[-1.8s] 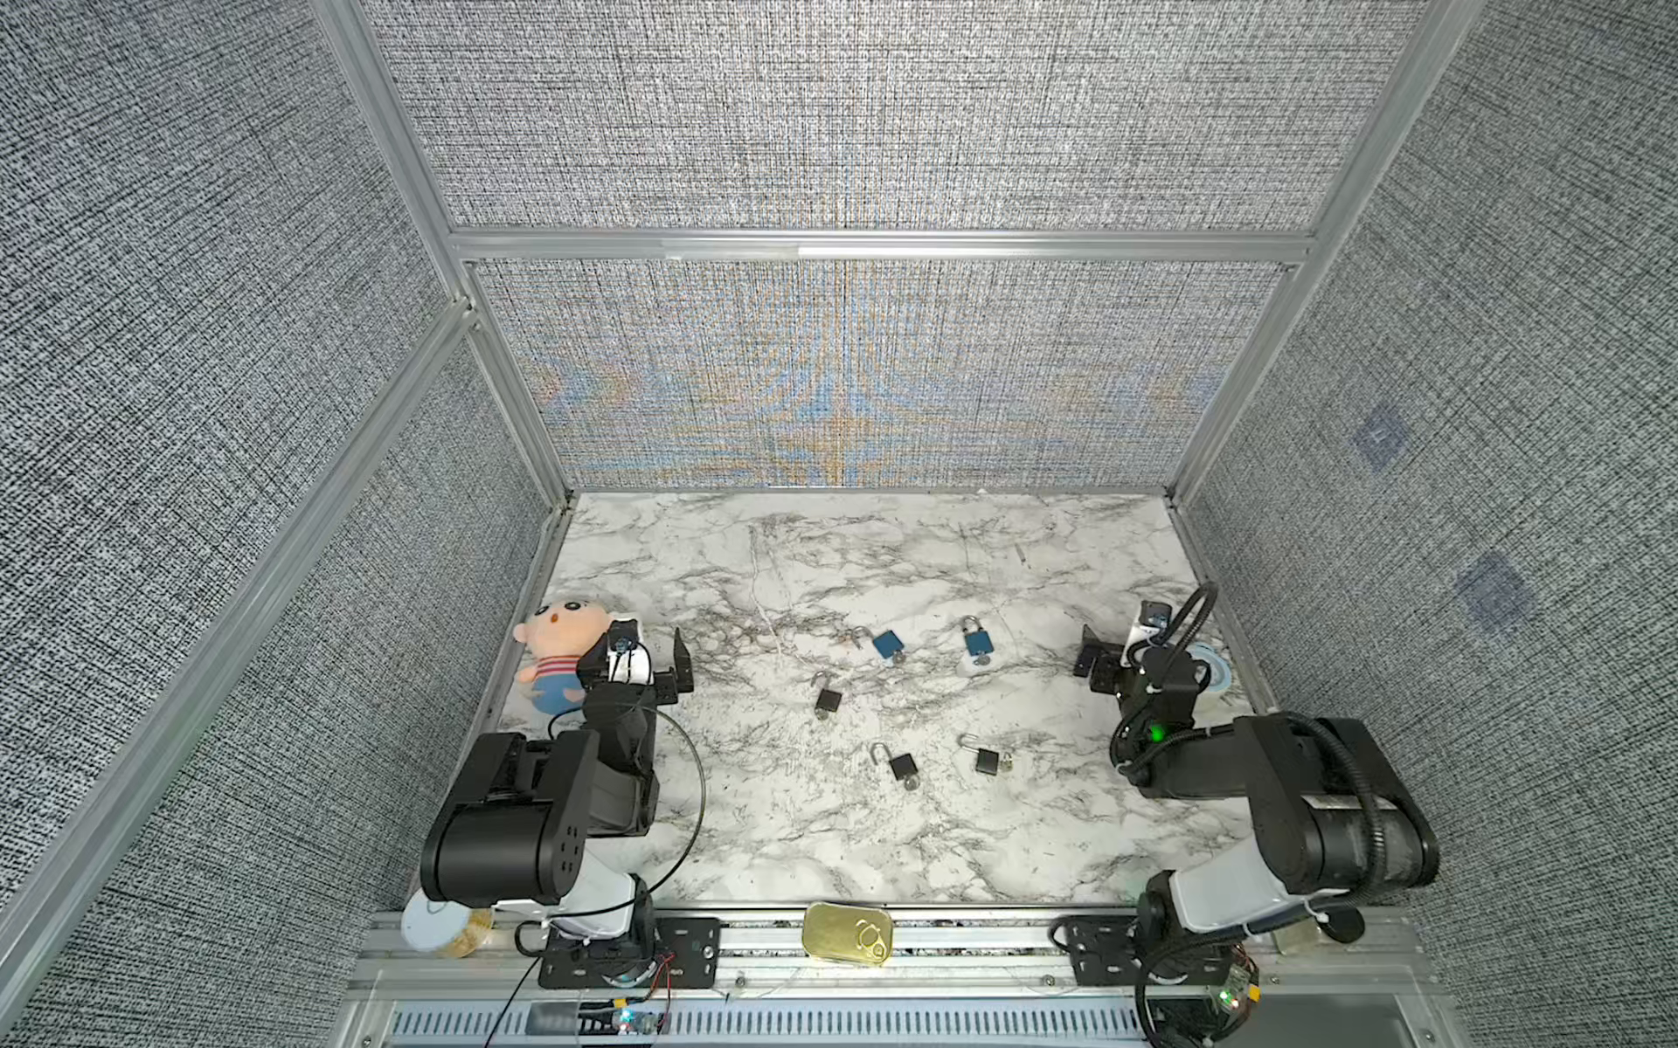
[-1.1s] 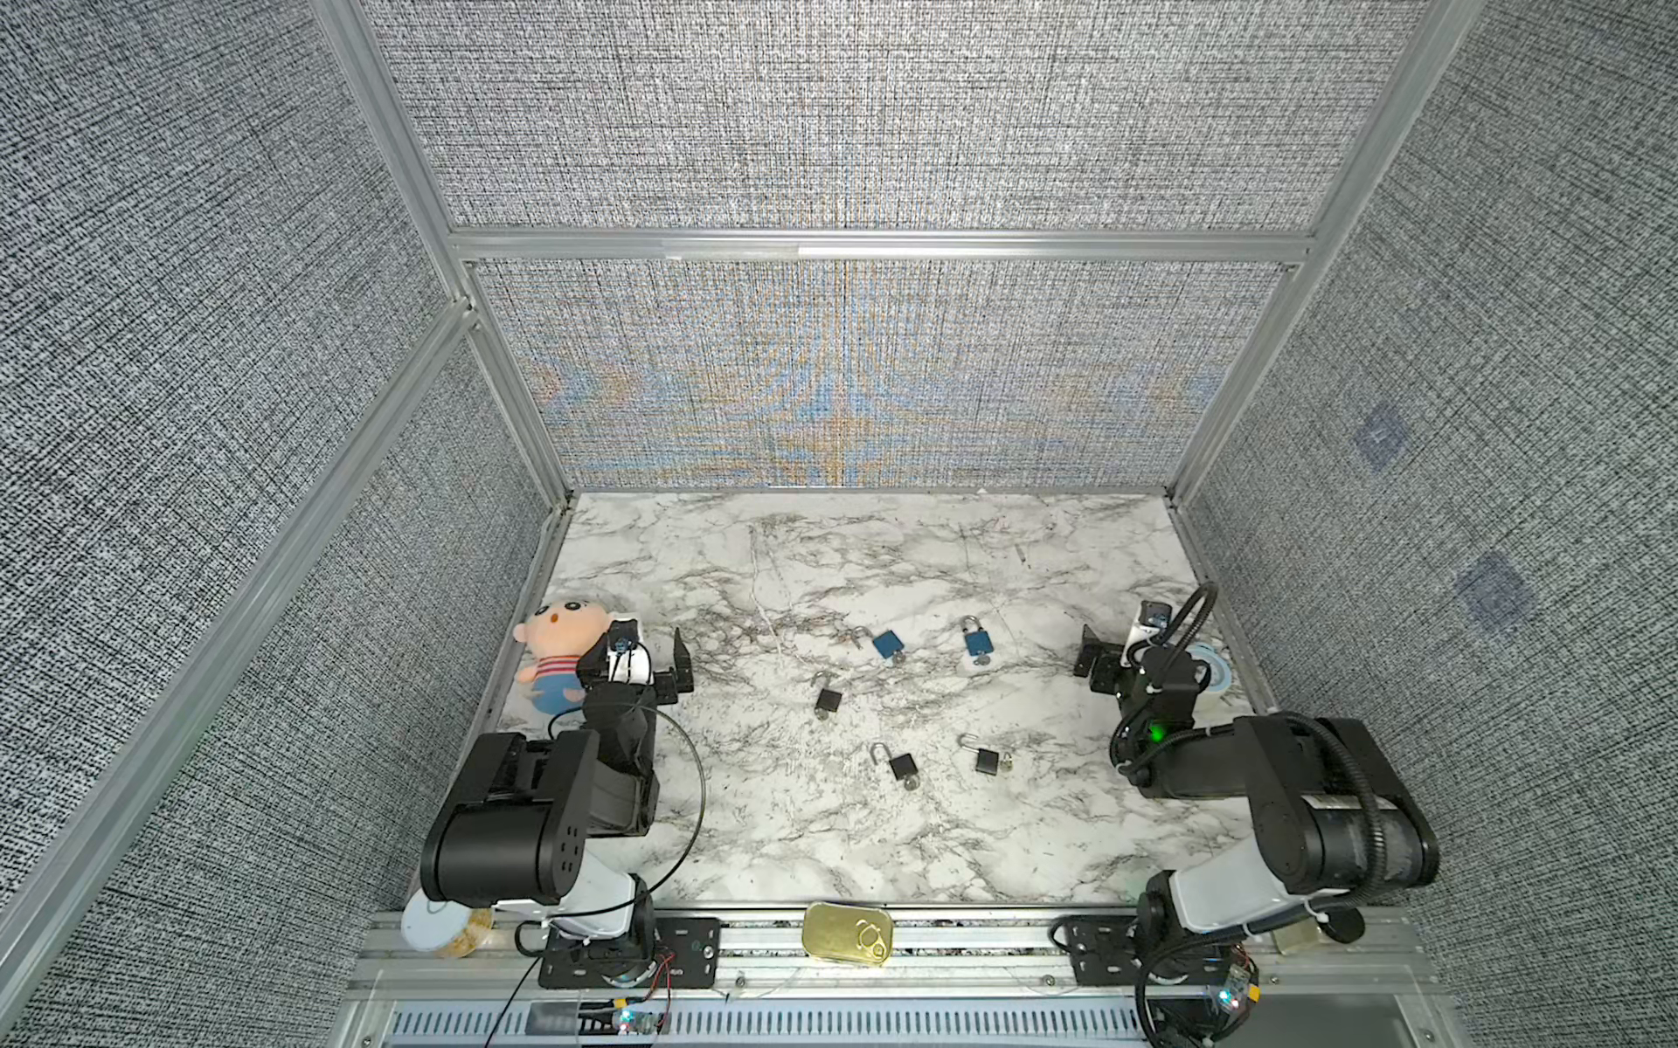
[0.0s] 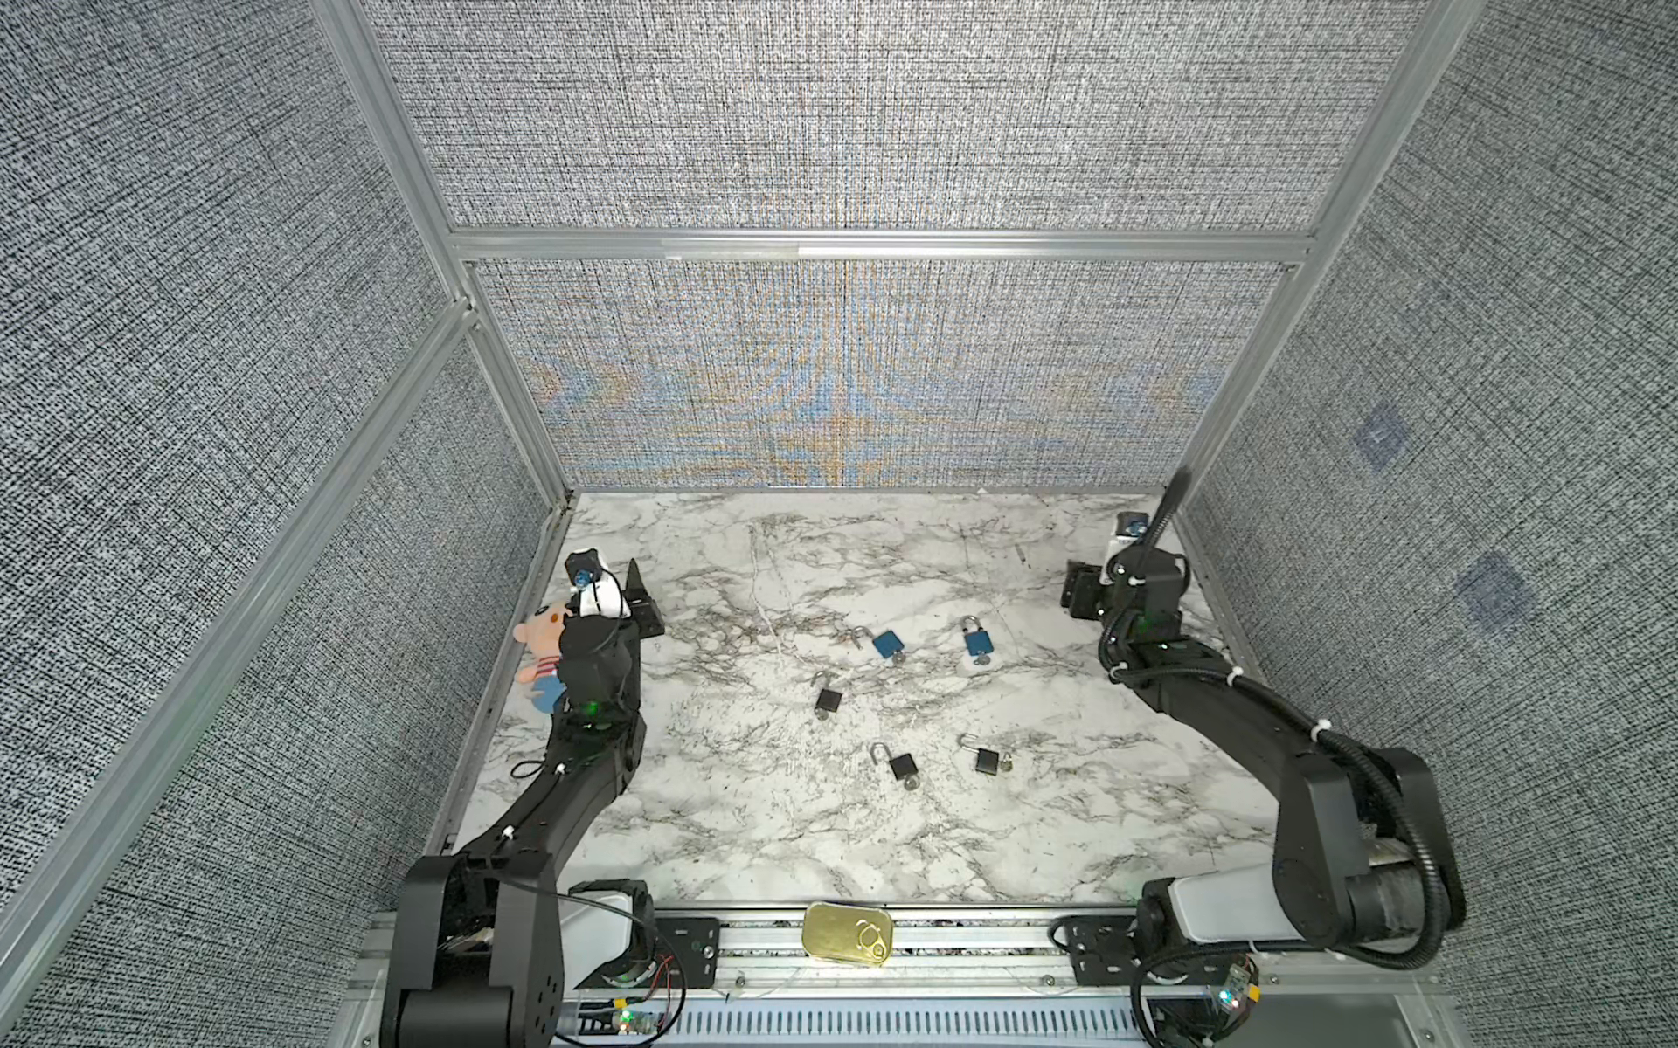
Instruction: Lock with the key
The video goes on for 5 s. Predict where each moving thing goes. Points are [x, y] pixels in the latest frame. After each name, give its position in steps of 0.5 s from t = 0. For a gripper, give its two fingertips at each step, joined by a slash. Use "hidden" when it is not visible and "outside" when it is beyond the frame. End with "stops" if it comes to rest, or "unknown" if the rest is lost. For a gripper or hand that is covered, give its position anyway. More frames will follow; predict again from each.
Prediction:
blue padlock: [975, 639] hidden hidden hidden hidden hidden [939, 642] [937, 644] [934, 645] [932, 645] [921, 657]
small silver key: [983, 660] hidden hidden hidden hidden hidden hidden hidden hidden hidden [920, 689]
robot's left gripper: [603, 569]/[632, 563] [686, 586]/[709, 582] [705, 596]/[727, 593] [711, 600]/[731, 597] [729, 592]/[748, 591] [800, 598]/[817, 599] [890, 601]/[902, 602] [915, 607]/[926, 609] [914, 620]/[926, 622] [921, 620]/[932, 622] [928, 625]/[930, 625]
robot's right gripper: [1072, 565]/[1122, 570] [971, 633]/[1010, 628] [966, 642]/[996, 638] [965, 640]/[988, 638] [970, 644]/[989, 641] [958, 638]/[977, 635] [937, 641]/[956, 636] [932, 646]/[951, 641] stops

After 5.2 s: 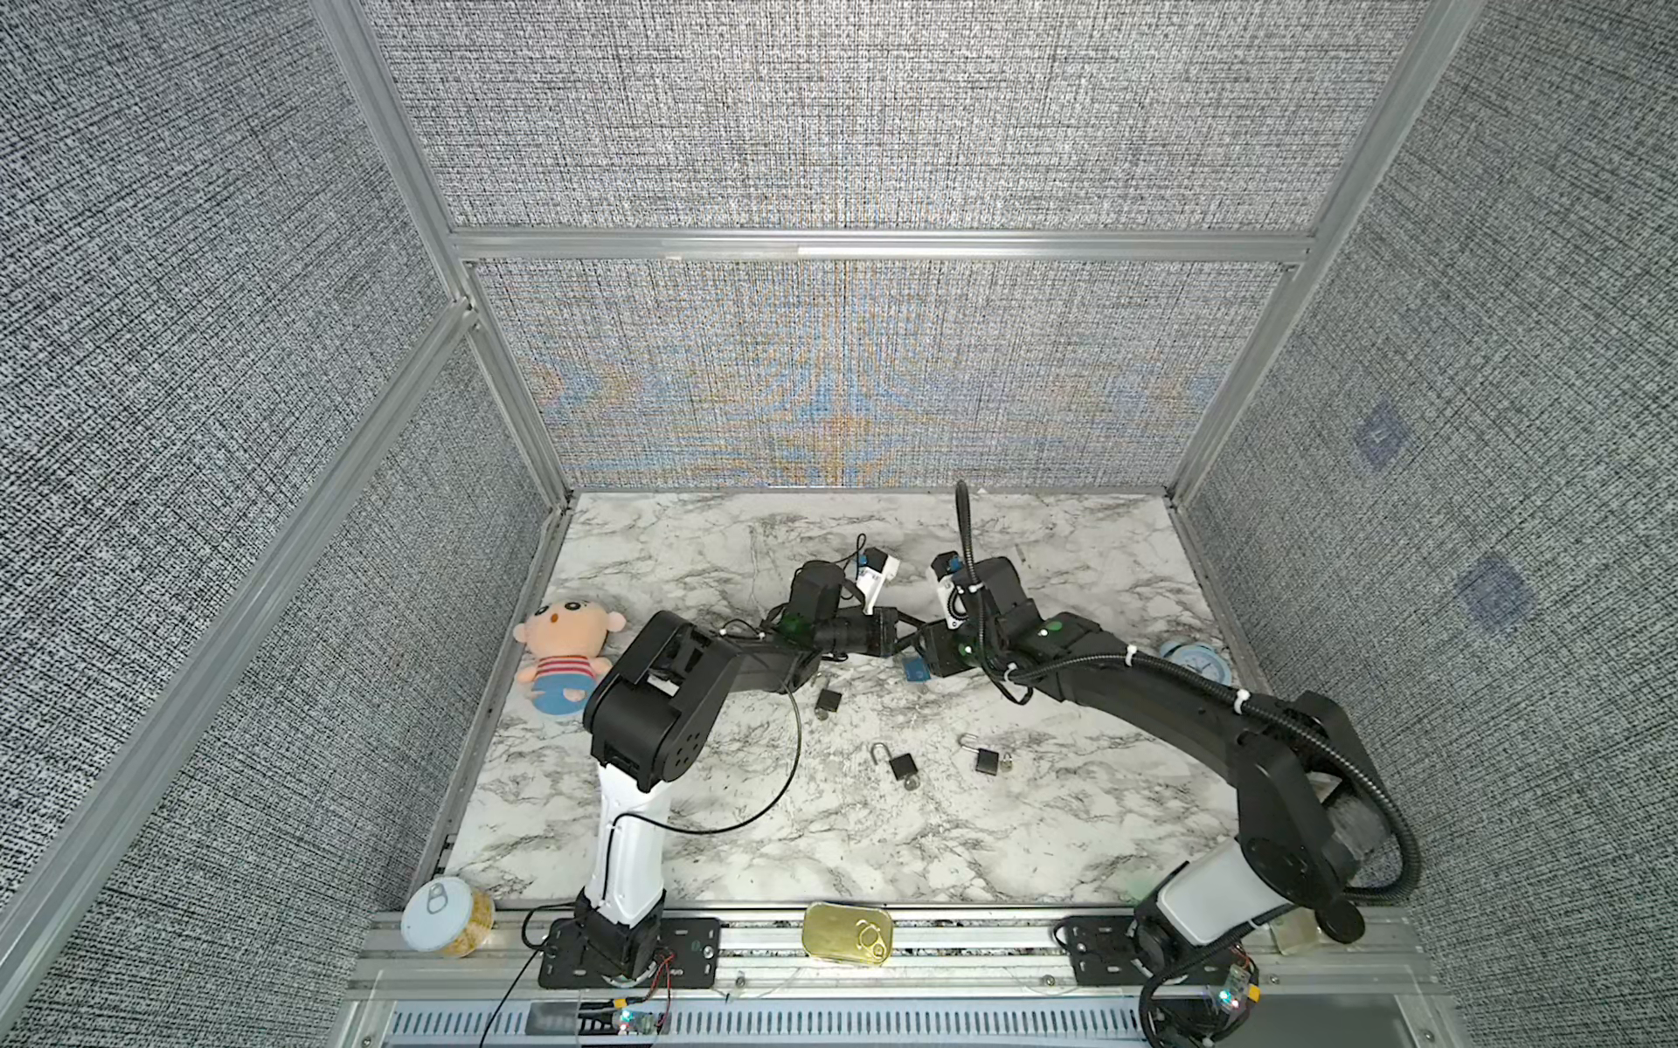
blue padlock: [915, 665] [926, 642] [937, 623] [941, 619] [941, 618] [944, 618] [941, 621] [951, 624] [948, 636] [932, 651] [928, 652]
small silver key: [920, 689] [933, 663] [944, 645] hidden hidden hidden hidden hidden [959, 659] [945, 674] [941, 676]
robot's left gripper: [928, 629]/[929, 629] [929, 605]/[931, 605] [937, 584]/[939, 584] [943, 582]/[944, 581] [943, 581]/[944, 581] [946, 580]/[948, 579] [946, 581]/[947, 580] [907, 570]/[920, 564] [890, 568]/[901, 573] [917, 591]/[925, 600] [920, 609]/[928, 616]
robot's right gripper: [919, 642]/[946, 634] [941, 661]/[970, 655] [934, 650]/[958, 643] [935, 636]/[953, 631] [937, 633]/[952, 628] [938, 629]/[950, 625] [943, 625]/[944, 625] [954, 625]/[957, 624] [946, 651]/[948, 650] [936, 659]/[937, 658] [932, 657]/[933, 657]

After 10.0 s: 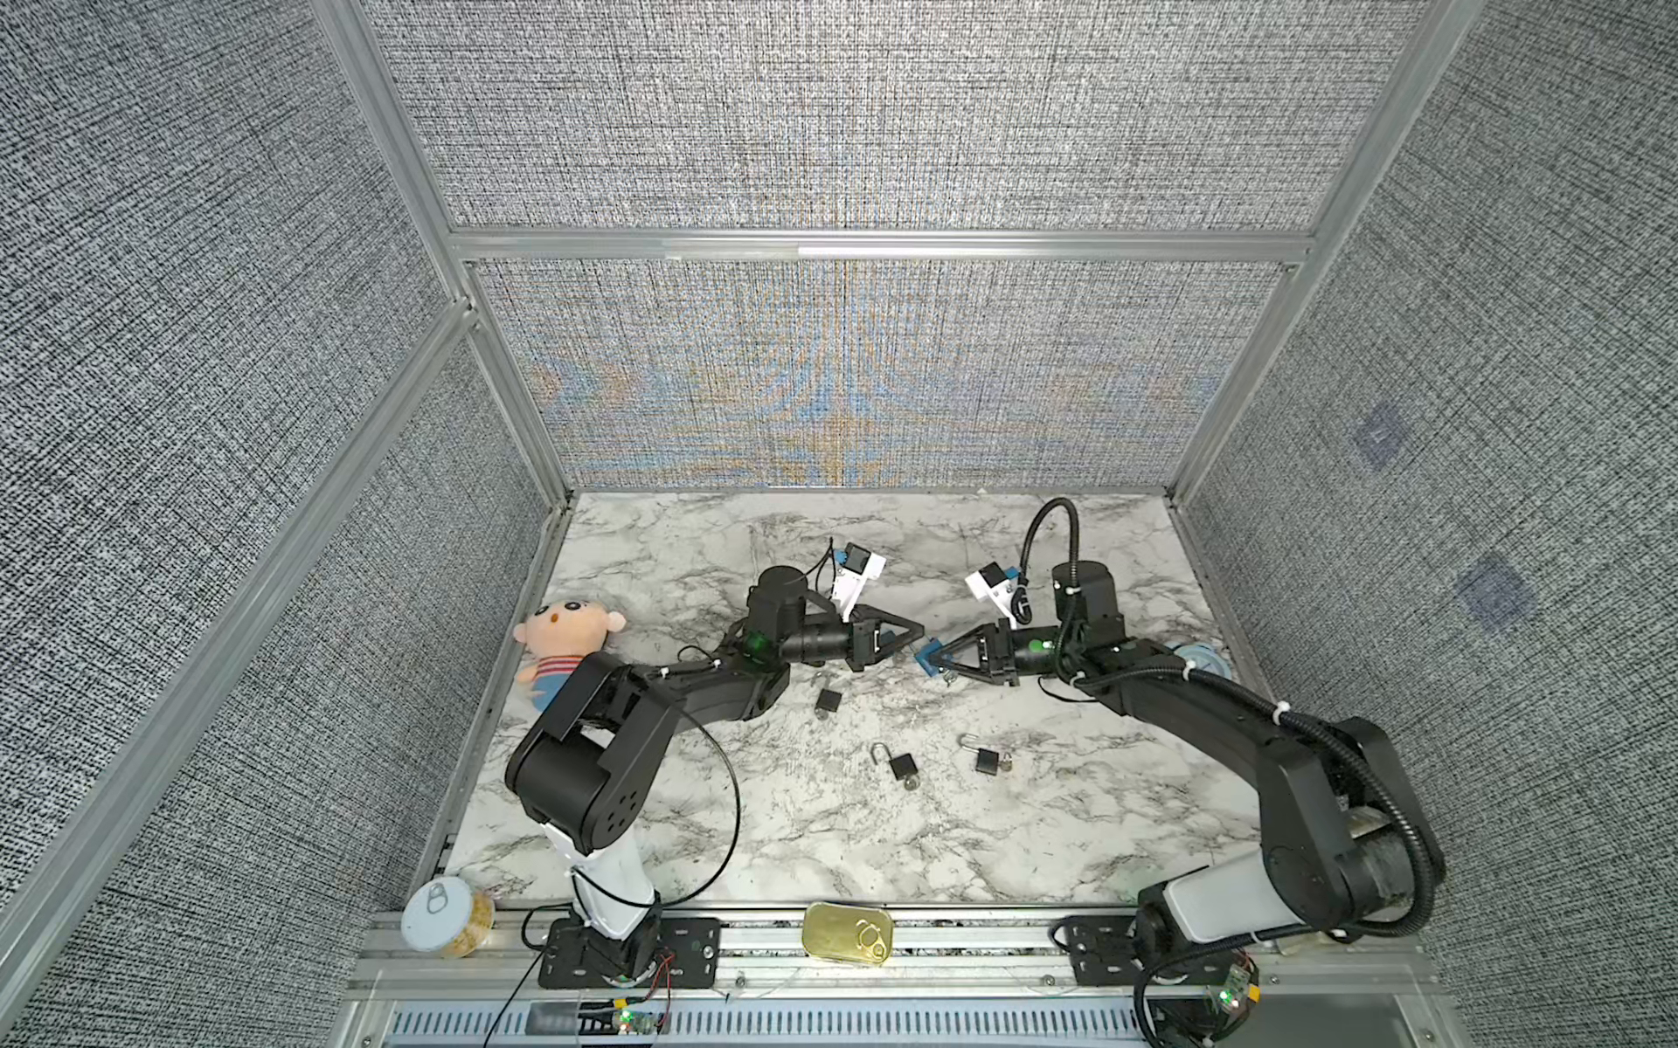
blue padlock: [928, 655] [926, 655] [920, 655] [919, 650] [922, 643] [923, 639] [908, 624] [910, 615] [952, 626] [971, 635] [976, 646]
small silver key: [944, 679] [941, 678] [936, 677] [934, 671] [935, 662] [936, 658] [934, 653] [968, 639] [1025, 626] stops
robot's left gripper: [924, 636]/[925, 637] [921, 635]/[921, 636] [914, 635]/[916, 637] [913, 640]/[913, 641] [915, 622]/[916, 622] [913, 620]/[914, 620] [902, 610]/[903, 610] [902, 599]/[903, 600] [954, 609]/[955, 609] [978, 618]/[979, 618] [978, 630]/[980, 630]
robot's right gripper: [929, 656]/[930, 657] [925, 659]/[926, 660] [920, 657]/[921, 657] [918, 661]/[919, 660] [931, 659]/[935, 659] [934, 655]/[934, 655] [938, 660]/[938, 660] [979, 640]/[979, 640] [1029, 631]/[1030, 631] [1042, 636]/[1042, 636] [1040, 642]/[1040, 642]

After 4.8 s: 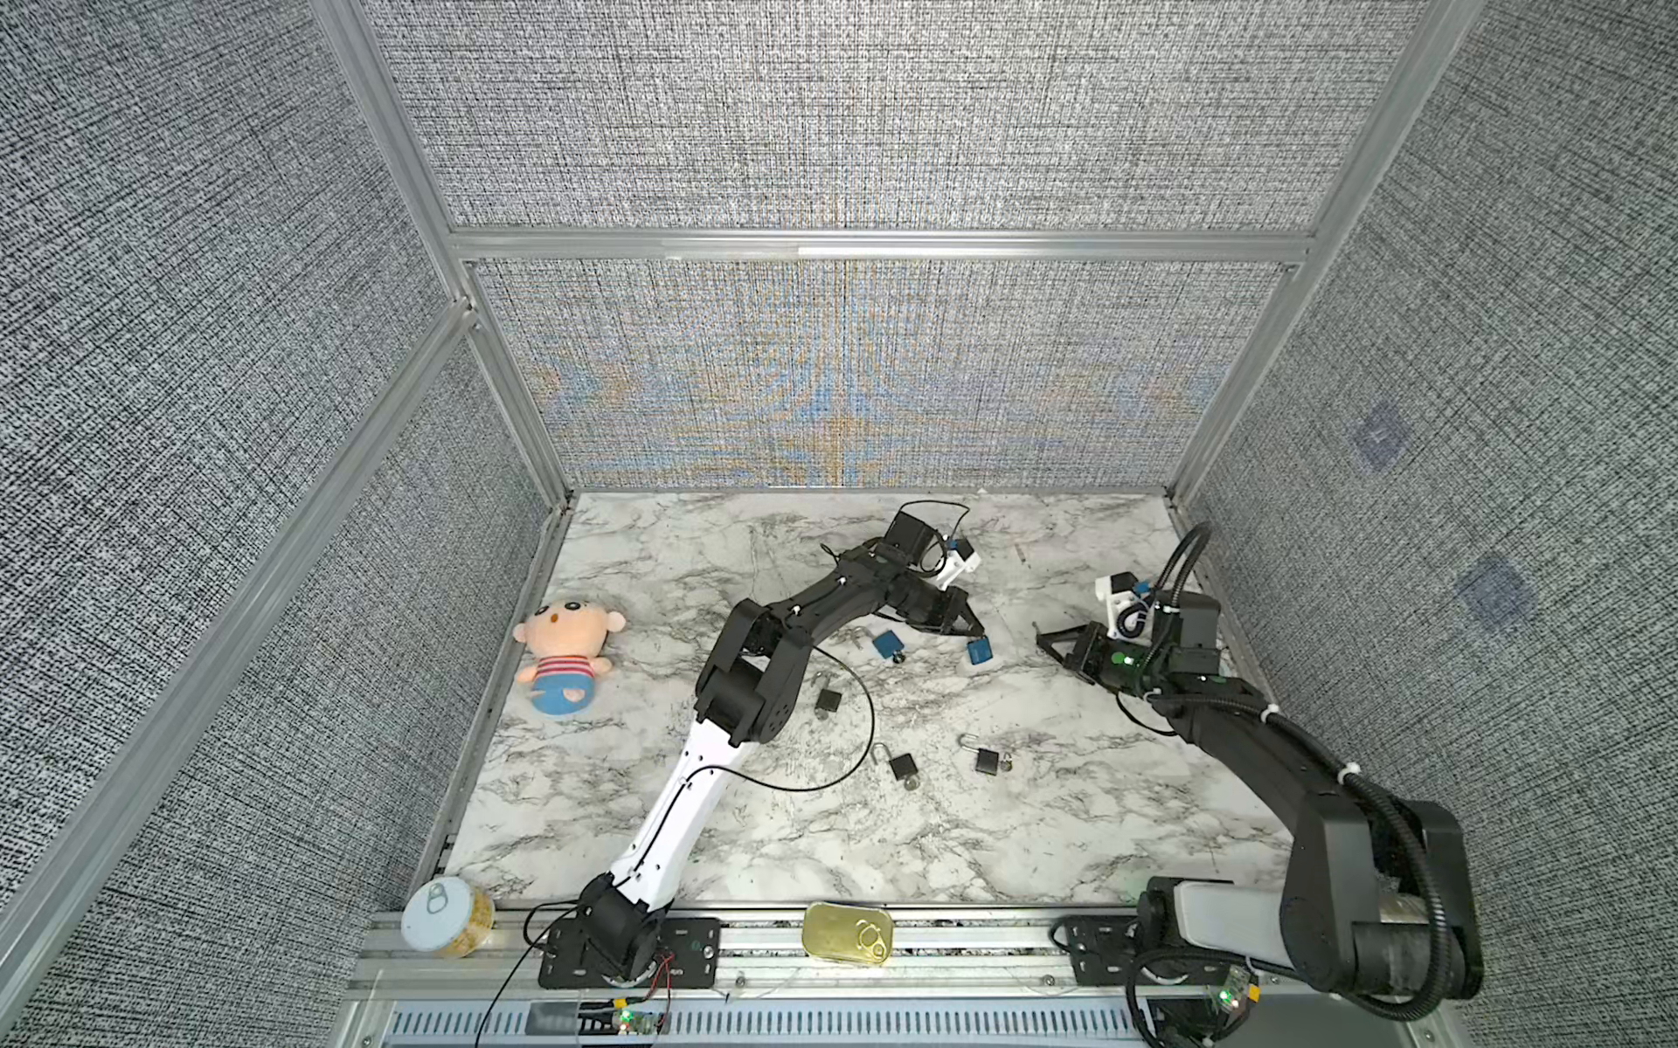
small silver key: [1036, 634] [1025, 634] [1005, 630] [987, 626] [981, 628] [984, 629] hidden hidden hidden hidden hidden
robot's left gripper: [980, 630]/[982, 630] [974, 624]/[983, 625] [952, 607]/[964, 608] [923, 582]/[934, 583] [919, 579]/[930, 580] [912, 588]/[923, 589] [894, 615]/[906, 616] stops
robot's right gripper: [1040, 640]/[1041, 640] [1034, 642]/[1034, 643] [1014, 640]/[1014, 640] [994, 633]/[994, 633] [984, 637]/[990, 639] [990, 629]/[999, 633] [977, 694]/[995, 695] [966, 743]/[986, 744] [957, 764]/[977, 764] [967, 770]/[991, 769] [960, 788]/[984, 784]

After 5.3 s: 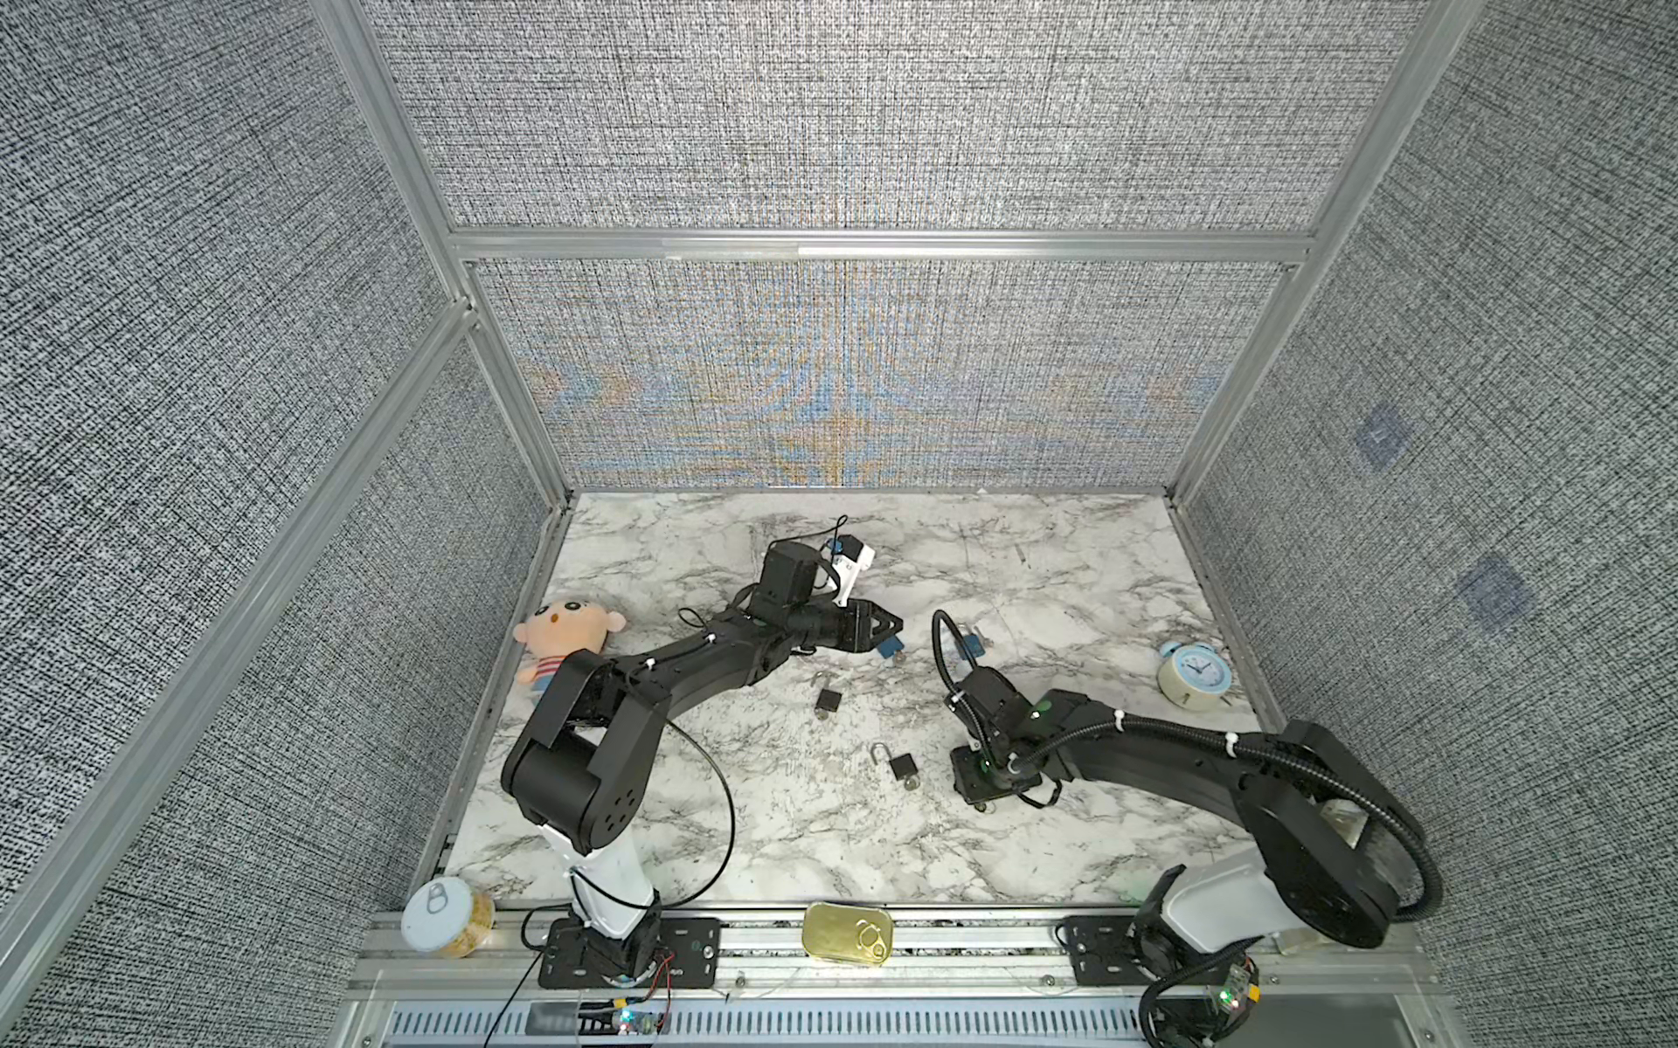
robot's left gripper: [890, 623]/[901, 625] [890, 624]/[901, 625] [886, 627]/[897, 629] [904, 677]/[915, 680] [926, 693]/[935, 695] [938, 699]/[946, 700] [948, 701]/[948, 701] [952, 687]/[952, 687] [962, 637]/[962, 637] stops
robot's right gripper: [960, 787]/[984, 782] [964, 793]/[987, 785] [965, 786]/[982, 780] [933, 735]/[949, 728] [930, 733]/[947, 727] [928, 730]/[943, 724] [927, 731]/[943, 724] [943, 725]/[974, 718] [978, 678]/[1001, 676] [957, 657]/[971, 653] [951, 655]/[960, 652]

